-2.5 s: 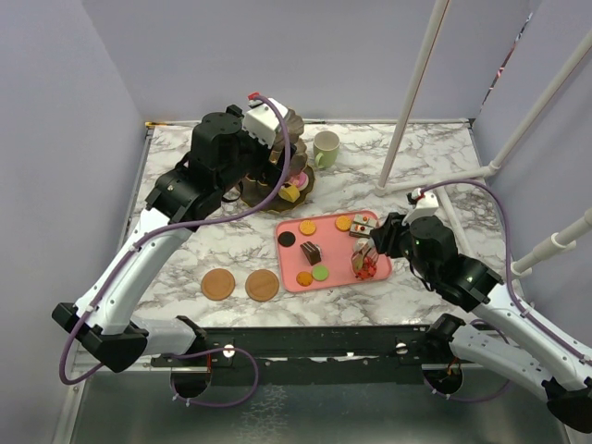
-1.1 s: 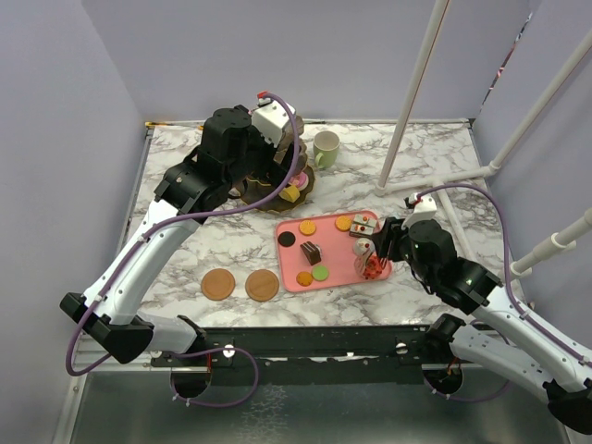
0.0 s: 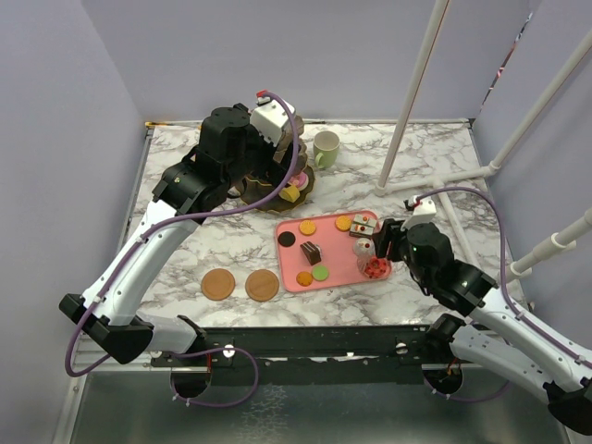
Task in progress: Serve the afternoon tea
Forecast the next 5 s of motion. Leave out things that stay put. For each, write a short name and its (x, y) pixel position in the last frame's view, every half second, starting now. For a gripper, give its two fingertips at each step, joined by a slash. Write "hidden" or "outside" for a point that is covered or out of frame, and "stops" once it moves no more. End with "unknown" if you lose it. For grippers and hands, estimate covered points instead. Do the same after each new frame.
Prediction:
metal serving tongs: (376, 253) (376, 254) (374, 251) (363, 237) (358, 233) (355, 230) (353, 228) (353, 228) (350, 225) (337, 211) (324, 200)
red berry tart: (376, 268) (375, 268) (371, 267) (359, 252) (353, 247) (351, 245) (350, 244) (350, 244) (346, 240) (334, 225) (323, 213)
yellow roll cake: (289, 192) (289, 192) (289, 192) (289, 192) (289, 192) (289, 192) (289, 192) (293, 191) (301, 187) hidden hidden
round pink pastry: (298, 180) (298, 180) (298, 180) (298, 180) (298, 180) (298, 180) (298, 180) (301, 178) (297, 172) (279, 170) (275, 170)
robot's left gripper: (257, 136)/(290, 161) (256, 134)/(290, 158) (258, 135)/(291, 158) (238, 103)/(274, 119) (245, 95)/(275, 113) (246, 94)/(264, 117) (255, 101)/(269, 123) (264, 100)/(270, 108) (268, 103)/(269, 105) (257, 113)/(259, 115) (251, 120)/(259, 126)
robot's right gripper: (374, 234)/(394, 232) (376, 235)/(390, 234) (375, 236)/(388, 234) (363, 216)/(376, 213) (358, 214)/(371, 210) (356, 212)/(368, 208) (354, 210)/(367, 206) (354, 210)/(367, 206) (354, 209)/(366, 205) (337, 194)/(349, 189) (326, 183)/(339, 178)

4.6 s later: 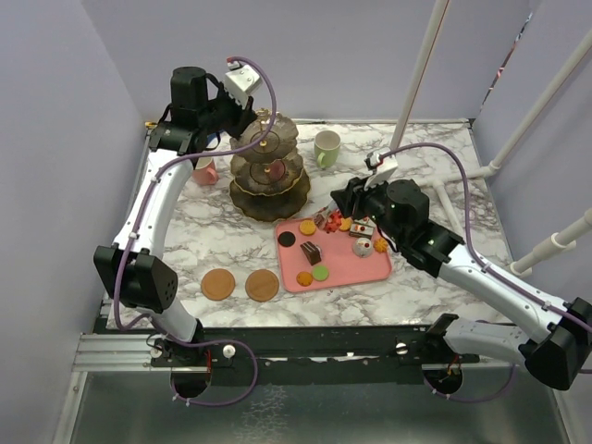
metal serving tongs: (334, 208) (322, 198) (312, 192) (304, 188) (299, 186) (299, 186) (298, 186) (296, 185) (297, 186) (304, 190) (330, 199)
red berry tart: (332, 222) (320, 211) (308, 203) (301, 200) (296, 197) (296, 197) (295, 197) (289, 196) stops
robot's left gripper: (256, 113)/(258, 115) (247, 118)/(260, 128) (227, 105)/(257, 122) (226, 105)/(256, 122) (229, 107)/(259, 125) (231, 110)/(260, 127) (230, 111)/(259, 128) stops
robot's right gripper: (334, 191)/(346, 186) (321, 182)/(334, 177) (304, 178)/(316, 172) (292, 176)/(303, 169) (288, 173)/(299, 167) (287, 174)/(298, 167) (285, 175)/(296, 167) (285, 179)/(296, 170) (287, 174)/(297, 166) (294, 180)/(304, 172) (323, 182)/(334, 176)

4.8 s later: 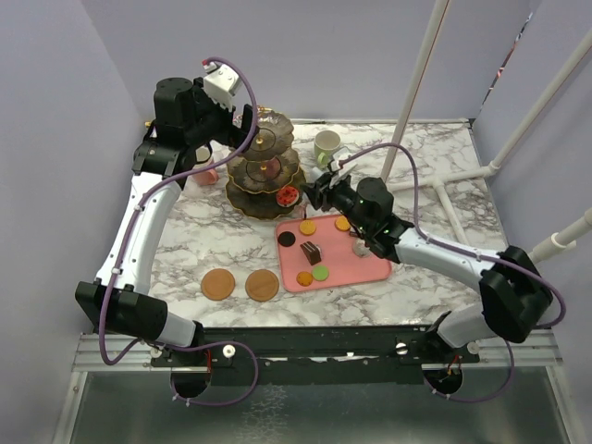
metal serving tongs: (310, 194) (354, 205) (362, 219) (369, 231) (364, 230) (364, 233) (338, 195) (312, 193) (287, 191) (277, 189) (277, 188)
round white cake: (364, 247) (364, 247) (364, 247) (364, 247) (364, 247) (360, 250) (328, 214) (304, 211) (280, 208) (271, 204) (273, 200)
robot's left gripper: (229, 109)/(259, 128) (225, 118)/(256, 135) (220, 130)/(252, 146) (220, 129)/(253, 145) (222, 127)/(254, 143) (222, 123)/(255, 139) stops
robot's right gripper: (301, 183)/(311, 176) (348, 190)/(359, 186) (364, 210)/(376, 207) (363, 213)/(377, 209) (359, 212)/(372, 208) (357, 215)/(368, 212) (333, 180)/(344, 175) (288, 184)/(298, 178) (272, 182)/(282, 176) (268, 177)/(278, 172) (270, 174)/(281, 169)

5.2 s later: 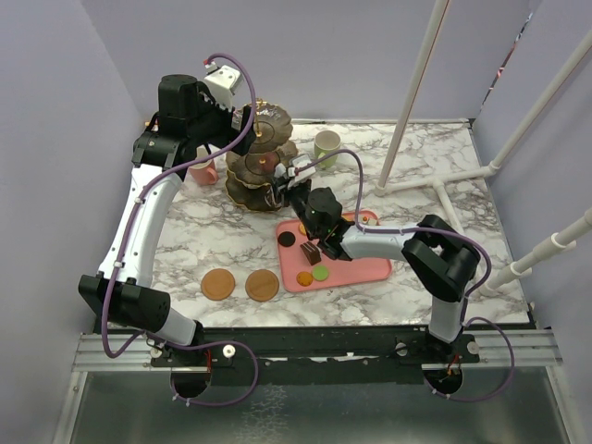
metal serving tongs: (278, 187) (284, 182) (282, 181) (287, 183) (297, 193) (312, 221) (314, 239) (306, 246) (298, 243) (290, 239) (287, 239)
round white cake: (274, 198) (281, 191) (279, 191) (272, 188) (268, 186) stops
layered chocolate cake wedge: (311, 253) (311, 253) (311, 253) (311, 253) (311, 253) (311, 253) (308, 254) (300, 259) (294, 257) stops
robot's right gripper: (271, 174)/(282, 169) (280, 169)/(291, 164) (274, 173)/(285, 167) (274, 175)/(288, 168) (288, 174)/(299, 168) (305, 212)/(316, 205) (311, 226)/(322, 219) (301, 236)/(311, 228) (284, 230)/(294, 222) (272, 226)/(281, 217) (275, 230)/(284, 222)

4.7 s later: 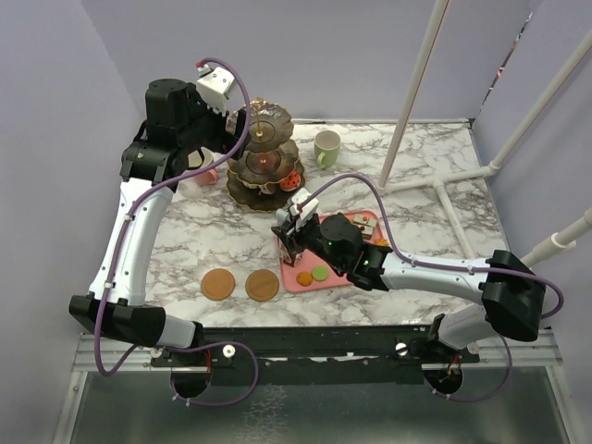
metal serving tongs: (287, 238) (290, 234) (301, 207) (314, 201) (343, 217) (358, 225) (364, 225) (365, 221) (359, 211) (335, 198) (312, 186)
orange flower-shaped cookie: (380, 246) (380, 246) hidden hidden hidden hidden hidden (364, 263) stops
robot's left gripper: (218, 118)/(251, 136) (218, 119)/(251, 137) (218, 119)/(251, 137) (231, 148)/(256, 172) (234, 157)/(256, 183) (233, 153)/(256, 180) (233, 150)/(256, 177) (233, 150)/(257, 177) (243, 157)/(264, 187) (290, 202)/(303, 239) (293, 182)/(312, 217)
robot's right gripper: (273, 227)/(282, 218) (276, 230)/(284, 221) (296, 185)/(307, 177) (294, 185)/(303, 177) (334, 200)/(345, 196) (351, 207)/(368, 201) (360, 196)/(376, 192) (361, 201)/(367, 199) (351, 183)/(358, 179) (315, 160)/(320, 154) (312, 154)/(316, 148)

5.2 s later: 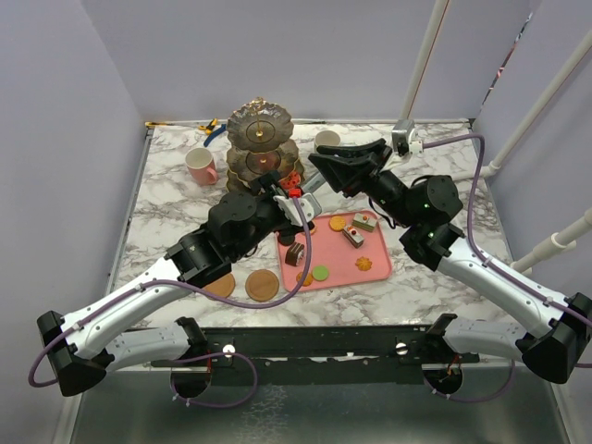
metal serving tongs: (312, 185) (308, 181) (304, 178) (302, 167) (300, 158) (306, 153) (311, 149) (313, 151) (322, 187) (336, 244) (349, 255)
orange swirl cookie: (304, 278) (304, 278) (304, 278) (304, 278) (304, 278) (304, 278) (304, 278) (304, 278) (299, 276) (291, 272) (291, 273)
round wooden coaster: (262, 285) (262, 285) (262, 285) (262, 285) (262, 285) (262, 285) (262, 285) (262, 285) (257, 290) (248, 299) (247, 300)
robot's left gripper: (284, 173)/(304, 204) (290, 181)/(296, 190) (284, 180)/(289, 187) (283, 173)/(288, 180) (283, 170)/(288, 176) (290, 163)/(295, 169) (292, 162)/(298, 168) (295, 164)/(301, 171) (291, 158)/(309, 184) (286, 163)/(308, 192) (267, 160)/(295, 185)
robot's right gripper: (312, 153)/(317, 148) (314, 152)/(318, 147) (306, 157)/(329, 140) (295, 168)/(317, 154) (287, 167)/(307, 154) (288, 170)/(306, 155) (291, 167)/(307, 149) (287, 164)/(303, 143) (290, 165)/(301, 150) (306, 174)/(317, 164) (324, 226)/(338, 224)

